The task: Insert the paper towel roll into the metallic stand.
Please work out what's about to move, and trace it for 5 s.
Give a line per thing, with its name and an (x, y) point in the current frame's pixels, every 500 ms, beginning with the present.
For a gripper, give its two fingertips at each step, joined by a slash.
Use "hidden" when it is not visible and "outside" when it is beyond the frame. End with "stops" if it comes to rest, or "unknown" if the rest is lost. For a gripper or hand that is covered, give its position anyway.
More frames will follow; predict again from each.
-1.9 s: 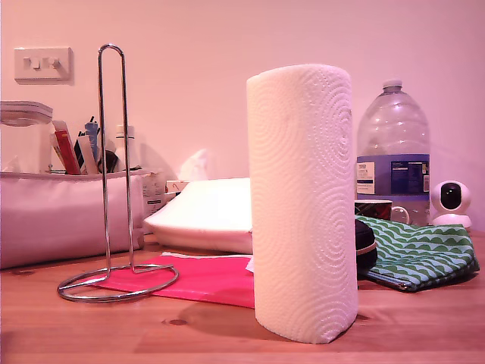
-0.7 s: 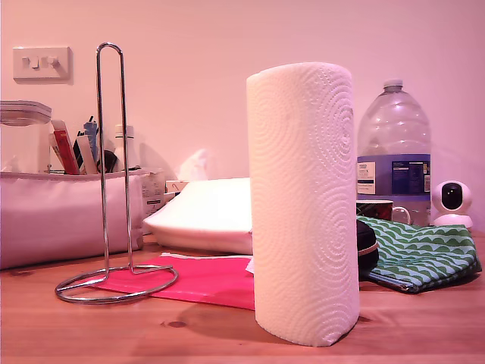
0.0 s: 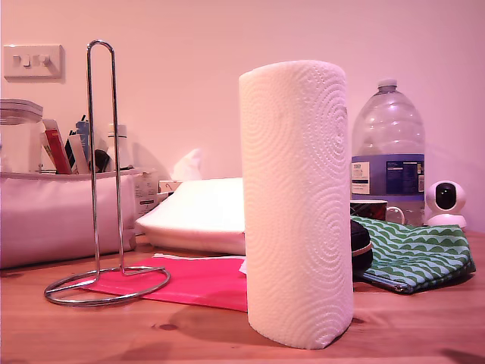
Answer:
white paper towel roll: (296, 203) (296, 203) (296, 203) (296, 203) (296, 203) (296, 203) (296, 203) (297, 203) (299, 203) (302, 203) (293, 140)
metal wire stand: (106, 183) (106, 183) (106, 183) (106, 183) (106, 183) (107, 181) (108, 180) (108, 180) (108, 180) (108, 180) (116, 160)
left gripper: outside (26, 152)/(27, 145) (55, 178)/(55, 173) (93, 217)/(93, 212) (125, 242)/(126, 236) (134, 251)/(135, 246) (133, 248)/(134, 243) (133, 248)/(134, 243) (133, 248)/(134, 243) (133, 248)/(134, 243) (141, 234)/(142, 229)
right gripper: outside outside (462, 10)/(455, 2) (460, 9)/(452, 1) outside (336, 27)/(323, 5) (320, 24)/(305, 2) (292, 66)/(275, 48) (284, 91)/(280, 78) (276, 116)/(285, 108) (262, 51)/(272, 44)

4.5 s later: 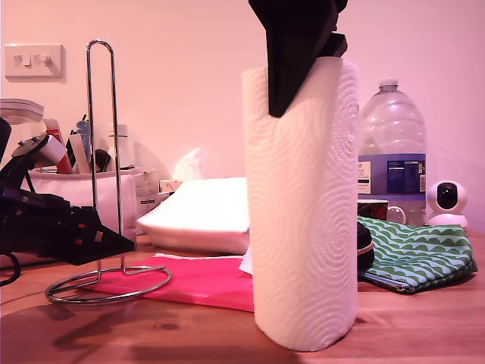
white paper towel roll: (302, 203) (293, 140) (285, 78) (300, 37) (319, 34) (302, 44) (283, 50) (263, 52) (251, 54) (253, 78) (267, 150)
metal wire stand: (108, 180) (116, 160) (126, 156) (137, 168) (142, 162) (142, 149) (145, 134) (151, 115) (157, 105) (170, 119) (195, 157)
left gripper: (133, 248)/(134, 243) (141, 234)/(142, 229) (148, 233)/(150, 229) (154, 244)/(157, 239) (156, 238)/(159, 232) (154, 225)/(157, 220) (156, 210)/(158, 205) (164, 192)/(166, 187) (170, 182)/(173, 177) (172, 195)/(174, 190) (178, 223)/(181, 218)
right gripper: (276, 116)/(285, 108) (262, 51)/(272, 44) (254, 12)/(264, 6) outside outside outside outside outside outside outside outside

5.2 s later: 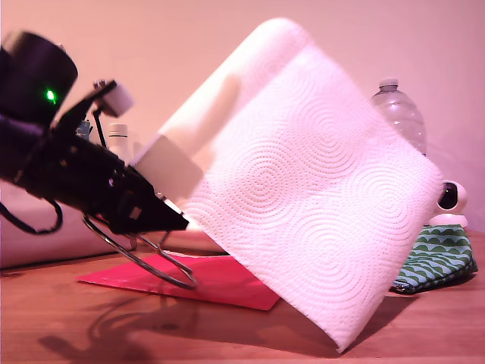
white paper towel roll: (277, 167) (252, 144) (237, 150) (229, 150) (223, 147) (204, 140) (190, 124) (184, 119) (184, 120) (189, 127) (195, 147)
metal wire stand: (199, 165) (198, 167) (202, 170) (202, 170) (199, 167) (190, 165) (184, 168) stops
pink envelope: (199, 281) (199, 281) (202, 280) (206, 279) (208, 278) (213, 277) stops
left gripper: (186, 228)/(189, 223) (186, 228)/(187, 224) (198, 237)/(199, 232) (203, 243)/(205, 237) (203, 245)/(205, 240) (206, 250)/(207, 245) (204, 254)/(206, 248) (204, 256)/(205, 249) (202, 258)/(202, 251) (195, 269)/(194, 262) (198, 294)/(201, 287)
right gripper: outside outside outside outside outside (235, 14)/(212, 7) (244, 12)/(212, 2) (241, 19)/(205, 2) (232, 29)/(196, 4) (232, 33)/(195, 9) (231, 54)/(195, 30)

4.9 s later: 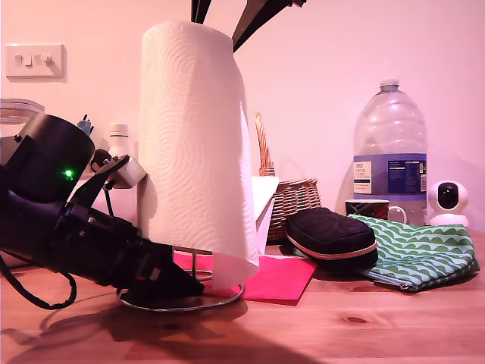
white paper towel roll: (196, 148) (192, 146) (186, 145) (179, 144) (171, 141) (160, 135) (159, 130) (156, 132) (154, 145) (155, 154) (156, 158)
metal wire stand: (183, 168) (184, 167) (173, 167) (161, 167) (152, 168) (145, 171) (143, 172) (140, 174) stops
left gripper: (201, 294)/(204, 287) (187, 295)/(190, 287) (165, 295)/(169, 288) (143, 296)/(148, 288) (124, 299)/(129, 292) (110, 308)/(116, 300) (106, 307)/(112, 299) (102, 306)/(109, 299) stops
right gripper: (231, 54)/(195, 30) (231, 53)/(195, 30) (233, 52)/(197, 29) (235, 51)/(199, 28) (233, 51)/(197, 27) (224, 53)/(190, 27) (220, 47)/(185, 22) (212, 45)/(184, 27) (202, 51)/(187, 46) (198, 62)/(186, 58) (195, 68)/(185, 64)

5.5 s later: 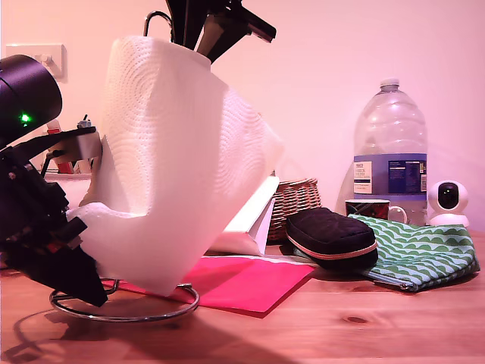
white paper towel roll: (157, 163) (160, 152) (163, 141) (166, 128) (169, 113) (159, 118) (150, 124) (148, 130) (153, 136) (153, 140) (151, 147)
left gripper: (101, 306)/(108, 299) (101, 306)/(108, 298) (102, 306)/(109, 298) (103, 305)/(110, 297) (97, 298)/(104, 291) (61, 281)/(68, 274) outside outside outside outside (7, 119)/(27, 113)
right gripper: (193, 74)/(183, 70) (199, 56)/(188, 52) (205, 39)/(193, 33) (209, 24)/(197, 19) outside outside outside outside outside outside outside

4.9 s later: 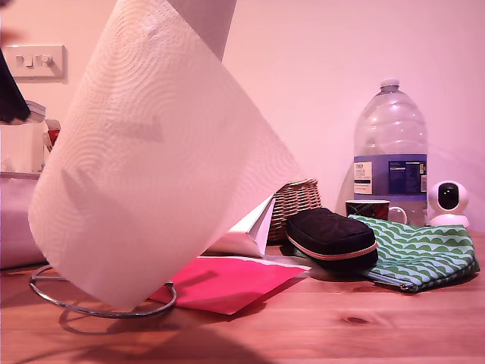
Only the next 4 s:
white paper towel roll: (152, 143) (102, 180) (71, 200) (72, 201) (73, 205) stops
metal wire stand: (134, 171) (96, 179) (72, 184) (72, 186) (74, 189) stops
left gripper: (8, 122)/(29, 116) (6, 113)/(26, 107) (13, 103)/(25, 98) (21, 88)/(27, 82) (21, 77)/(26, 70) (26, 63)/(31, 57) (40, 59)/(46, 52) outside outside

